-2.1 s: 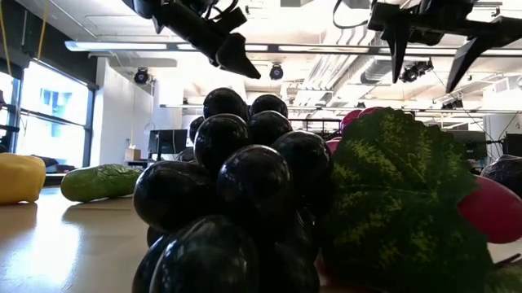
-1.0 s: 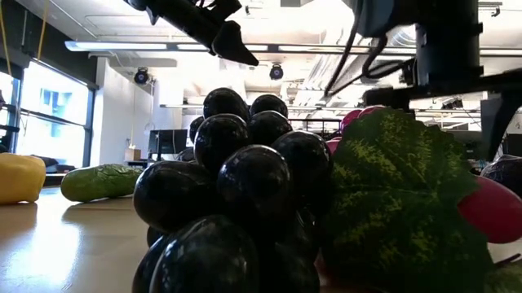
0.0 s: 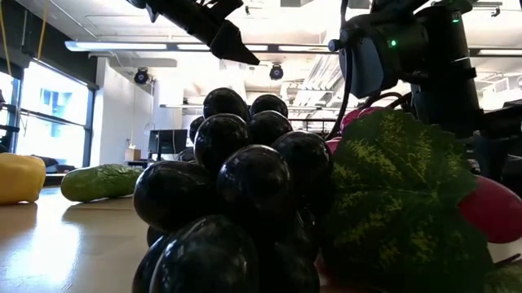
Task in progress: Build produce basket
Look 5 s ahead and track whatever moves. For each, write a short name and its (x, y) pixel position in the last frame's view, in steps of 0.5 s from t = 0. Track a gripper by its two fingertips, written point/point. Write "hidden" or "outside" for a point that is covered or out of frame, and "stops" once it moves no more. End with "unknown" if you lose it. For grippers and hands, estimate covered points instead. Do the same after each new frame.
red chili pepper: hidden hidden hidden (366, 86) (328, 79) (305, 86) hidden hidden hidden hidden hidden
robot's left gripper: (255, 59)/(258, 63) (255, 59)/(258, 63) (254, 61)/(258, 64) (245, 71)/(248, 73) (227, 64)/(231, 64) (219, 66)/(224, 66) (200, 86)/(206, 80) (167, 90)/(175, 78) (84, 87)/(89, 77) (9, 67)/(12, 52) outside
robot's right gripper: (445, 198)/(487, 194) (461, 191)/(471, 190) (418, 137)/(427, 136) (369, 88)/(376, 88) (326, 86)/(331, 87) (311, 95)/(318, 97) (310, 98)/(326, 101) stops

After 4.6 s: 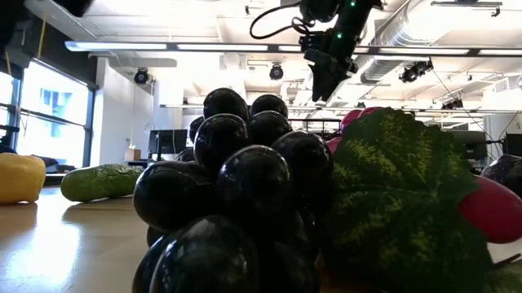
yellow bell pepper: (15, 178) (15, 178) (15, 178) (15, 178) (15, 178) (14, 177) (12, 172) (10, 166) (77, 129) (143, 92) (200, 82)
robot's left gripper: outside outside outside (40, 103)/outside (31, 144)/outside (35, 168)/outside (22, 183)/outside (15, 172)/outside (55, 122)/(35, 119) (151, 89)/(149, 86) (206, 85)/(207, 83)
robot's right gripper: (315, 101)/(323, 101) (313, 100)/(322, 100) (312, 100)/(323, 100) (312, 100)/(323, 101) (312, 100)/(323, 101) (312, 100)/(323, 101) (312, 100)/(323, 101) (312, 100)/(323, 101) (308, 97)/(317, 102) (306, 96)/(318, 102) (302, 93)/(316, 102)

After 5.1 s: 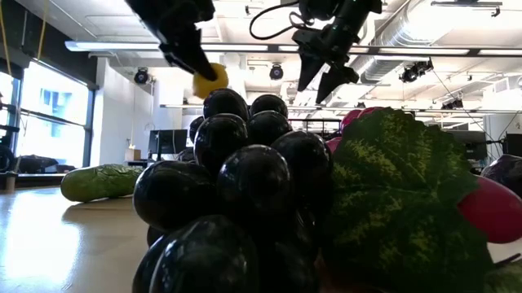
yellow bell pepper: (210, 81) (232, 70) (244, 78) hidden hidden hidden hidden hidden hidden hidden hidden
dark purple eggplant: (508, 177) (508, 177) (508, 177) (508, 177) (508, 177) (508, 177) (508, 177) (508, 177) (508, 177) (508, 177) (496, 168)
robot's left gripper: (214, 81)/(216, 80) (233, 71)/(236, 69) (246, 78)/(249, 78) (254, 81)/(260, 81) (251, 84)/(260, 82) (244, 64)/(254, 62) (238, 40)/(248, 36) (247, 26)/(256, 19) (247, 26)/(256, 18) (244, 31)/(254, 22) (240, 43)/(249, 35)
robot's right gripper: (301, 92)/(316, 102) (297, 90)/(318, 103) (313, 94)/(340, 108) (342, 94)/(375, 104) (373, 96)/(400, 95) (402, 90)/(423, 87) (455, 106)/(474, 103) (482, 140)/(510, 140) (498, 171)/outside (495, 182)/outside (487, 176)/(512, 178)

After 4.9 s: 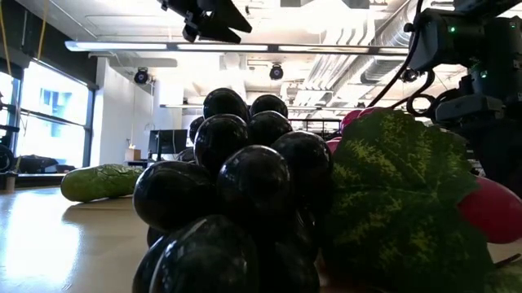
dark purple eggplant: (508, 177) (449, 130) (390, 83) (353, 68) (316, 54) (312, 80) (306, 101) hidden hidden hidden hidden
robot's left gripper: (241, 40)/(251, 31) (233, 55)/(242, 48) (237, 56)/(243, 41) (216, 82)/(221, 68) (207, 89)/(219, 69) (205, 74)/(206, 44) (201, 69)/(192, 40) (208, 107)/(200, 83) (211, 149)/(200, 133) (210, 180)/(203, 174) (225, 182)/(222, 175)
robot's right gripper: (497, 182)/(520, 183) (429, 132)/(452, 141) (375, 77)/(396, 94) (333, 53)/(352, 73) (308, 45)/(321, 61) (305, 77)/(316, 85) (298, 95)/(308, 102) (293, 91)/(306, 101) stops

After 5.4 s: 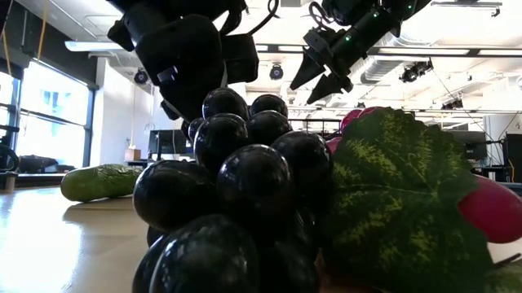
dark red round fruit: hidden hidden hidden hidden hidden hidden hidden (254, 90) (248, 90) (241, 90) (244, 87)
robot's left gripper: (240, 173)/(238, 158) (260, 153)/(262, 130) (281, 132)/(281, 107) (290, 159)/(292, 141) (289, 182)/(295, 169) (275, 189)/(276, 185) (268, 163)/(269, 158) (264, 106)/(266, 101) (250, 79)/(255, 77) (243, 87)/(248, 88) (246, 83)/(253, 82)
robot's right gripper: (292, 89)/(307, 102) (293, 90)/(308, 103) (293, 91)/(308, 103) (294, 91)/(309, 104) (295, 92)/(309, 105) (294, 91)/(309, 105) (294, 90)/(309, 104) (301, 84)/(317, 101) (313, 94)/(334, 112) (337, 102)/(361, 116) (369, 117)/(387, 122)

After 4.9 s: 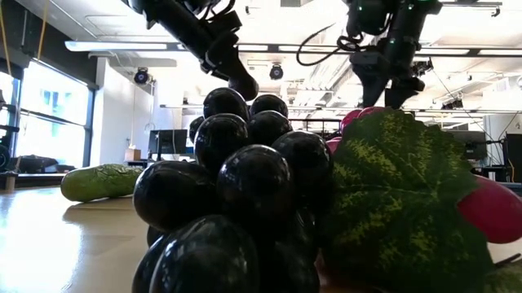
dark red round fruit: (244, 88) (245, 85) (248, 82) (256, 70) (261, 61) (260, 62) (256, 70) hidden hidden hidden hidden
robot's left gripper: (245, 84)/(252, 84) (245, 84)/(254, 81) (248, 83)/(257, 76) (254, 75)/(265, 64) (263, 59)/(274, 44) (262, 61)/(274, 45) (253, 74)/(266, 61) (251, 86)/(269, 71) (242, 96)/(259, 85) (224, 115)/(241, 103) (229, 114)/(243, 96)
robot's right gripper: (365, 115)/(385, 121) (375, 119)/(388, 124) (380, 139)/(386, 141) (389, 145)/(399, 146) (369, 127)/(384, 133) (362, 126)/(386, 133) (360, 125)/(387, 133) (360, 125)/(387, 133) (360, 125)/(387, 133) (334, 117)/(359, 127) (363, 131)/(382, 134)

